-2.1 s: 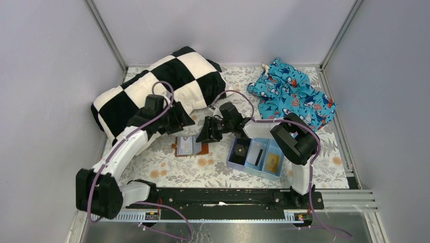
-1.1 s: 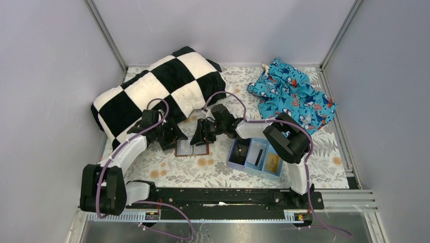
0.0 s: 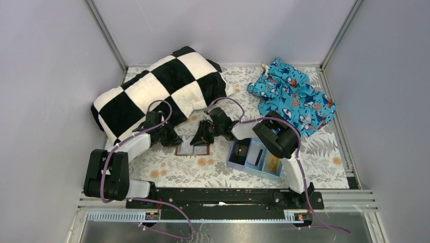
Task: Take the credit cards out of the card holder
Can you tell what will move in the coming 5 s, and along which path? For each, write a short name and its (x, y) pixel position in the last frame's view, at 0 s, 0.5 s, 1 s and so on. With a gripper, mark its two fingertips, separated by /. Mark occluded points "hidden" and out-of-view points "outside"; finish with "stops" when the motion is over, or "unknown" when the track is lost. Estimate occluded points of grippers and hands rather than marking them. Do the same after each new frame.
brown card holder: (192, 146) (195, 143) (203, 142) stops
silver credit card: (185, 145) (189, 143) (196, 143) stops
robot's left gripper: (180, 143)/(182, 141) (182, 141)/(182, 141) (181, 142)/(182, 142) (195, 139)/(199, 137) (195, 139)/(198, 137) (196, 139)/(199, 136) (197, 138)/(199, 136) (195, 140)/(198, 138) (191, 142)/(194, 139) stops
robot's right gripper: (190, 143)/(192, 144) (195, 141)/(195, 141) (203, 140)/(203, 140) (201, 139)/(201, 139) (204, 140)/(204, 140) (205, 139)/(205, 139) (205, 137)/(207, 138) (204, 138)/(205, 138) (201, 137)/(201, 137) (199, 135)/(199, 135) (199, 137)/(202, 138)

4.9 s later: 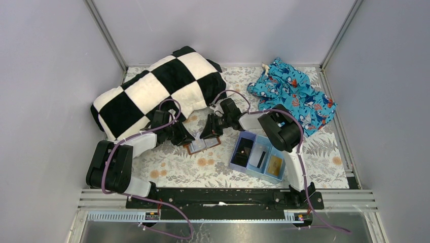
silver credit card: (198, 142) (199, 142) (200, 141) (204, 138) (208, 136) (208, 136) (209, 136) (209, 136) (211, 134) (224, 127) (249, 142)
robot's left gripper: (191, 142)/(194, 139) (191, 141)/(194, 139) (191, 142)/(194, 139) (191, 141)/(194, 139) (191, 142)/(193, 139) (187, 144)/(191, 141) (200, 136)/(204, 133) (201, 136)/(205, 133) (202, 136)/(206, 133) (202, 124)/(206, 121) (202, 125)/(206, 122)
robot's right gripper: (200, 137)/(202, 138) (202, 139)/(203, 139) (203, 139)/(203, 139) (208, 137)/(208, 137) (212, 135)/(212, 135) (213, 136)/(213, 136) (212, 134)/(212, 134) (209, 135)/(210, 135) (208, 136)/(208, 136) (226, 121)/(226, 121) (262, 137)/(262, 137)

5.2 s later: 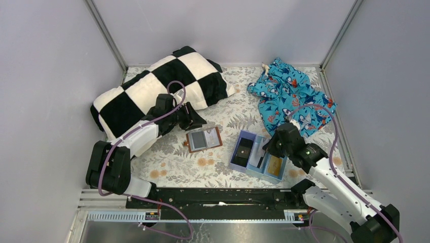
robot's left gripper: (202, 125)/(206, 122) (202, 127)/(206, 124) (202, 128)/(206, 125) (198, 134)/(202, 130) (194, 139)/(198, 136) (194, 140)/(197, 138) stops
robot's right gripper: (264, 147)/(264, 147) (260, 155)/(260, 155) (261, 148)/(267, 150) (234, 127)/(238, 127) (209, 134)/(212, 134) (204, 137)/(207, 138) (202, 137)/(204, 138) (208, 133)/(209, 133) (211, 132)/(215, 132) stops

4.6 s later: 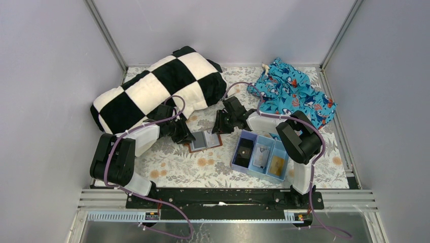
black credit card: (199, 140) (199, 140) (199, 140) (199, 140) (199, 140) (201, 140) (209, 138) stops
robot's left gripper: (191, 141)/(195, 139) (194, 140)/(197, 138) (192, 140)/(198, 137) (192, 140)/(199, 137) (192, 141)/(199, 137) (200, 139)/(205, 135) (211, 138)/(217, 135) (205, 134)/(211, 131) (204, 139)/(209, 136) (204, 142)/(208, 139) (205, 141)/(206, 140)

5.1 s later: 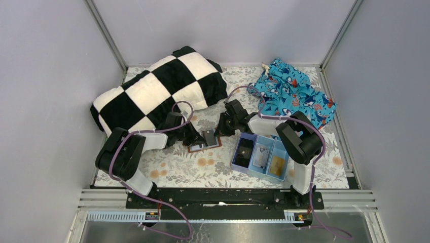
black credit card: (210, 138) (208, 138) (202, 139) (199, 139) (198, 140) (199, 140) (199, 134) (201, 128) (203, 124) (228, 133) (253, 142)
robot's left gripper: (205, 141)/(206, 141) (204, 140)/(204, 140) (199, 141)/(199, 141) (194, 142)/(194, 142) (195, 142)/(195, 142) (196, 142)/(197, 141) (197, 137)/(197, 137) (199, 130)/(199, 130) (200, 127)/(200, 127) (195, 127)/(200, 124) (189, 131)/(196, 127)
robot's right gripper: (214, 134)/(215, 134) (213, 133)/(214, 134) (213, 134)/(214, 134) (211, 134)/(214, 135) (204, 141)/(206, 141) (203, 142)/(204, 142) (200, 137)/(207, 138) (203, 123)/(206, 126) (203, 124)/(203, 124) (236, 121)/(236, 121) (254, 142)/(254, 142)

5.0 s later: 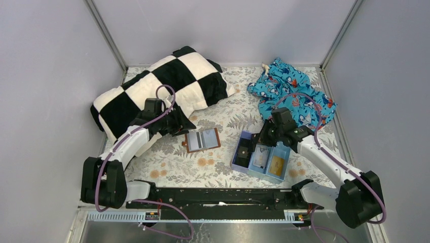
black credit card: (254, 142) (247, 148) (245, 152) stops
robot's left gripper: (189, 131)/(196, 127) (189, 132)/(195, 128) (189, 132)/(195, 128) (188, 139)/(195, 134) (187, 139)/(194, 134) (187, 141)/(194, 136) (192, 142)/(199, 138) (200, 136)/(206, 132) (198, 138)/(205, 134) (188, 134)/(195, 129) (190, 139)/(197, 135)
robot's right gripper: (254, 141)/(254, 141) (247, 143)/(247, 143) (250, 136)/(255, 137) (216, 126)/(221, 126) (213, 133)/(220, 133) (212, 135)/(219, 135) (212, 134)/(219, 135) (212, 134)/(219, 135) (214, 125)/(221, 125) (207, 136)/(209, 136) (202, 136)/(205, 136)

